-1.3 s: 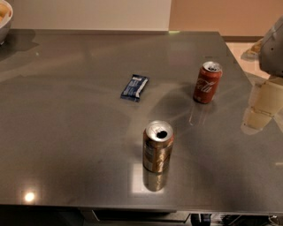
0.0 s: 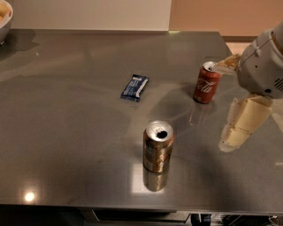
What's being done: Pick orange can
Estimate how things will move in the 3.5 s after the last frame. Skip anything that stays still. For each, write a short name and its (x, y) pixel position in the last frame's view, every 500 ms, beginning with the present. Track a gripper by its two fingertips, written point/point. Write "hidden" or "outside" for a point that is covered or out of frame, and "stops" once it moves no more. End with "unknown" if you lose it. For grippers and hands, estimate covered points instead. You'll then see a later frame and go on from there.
orange can: (158, 147) (158, 147) (158, 147) (158, 147) (158, 147) (158, 143) (161, 134) (164, 122)
robot gripper: (224, 149)/(212, 68) (196, 161)/(188, 82) (174, 174)/(167, 95) (165, 174)/(160, 102) (157, 174)/(153, 109) (152, 158)/(151, 117) (154, 145)/(154, 110) (157, 132)/(158, 96)

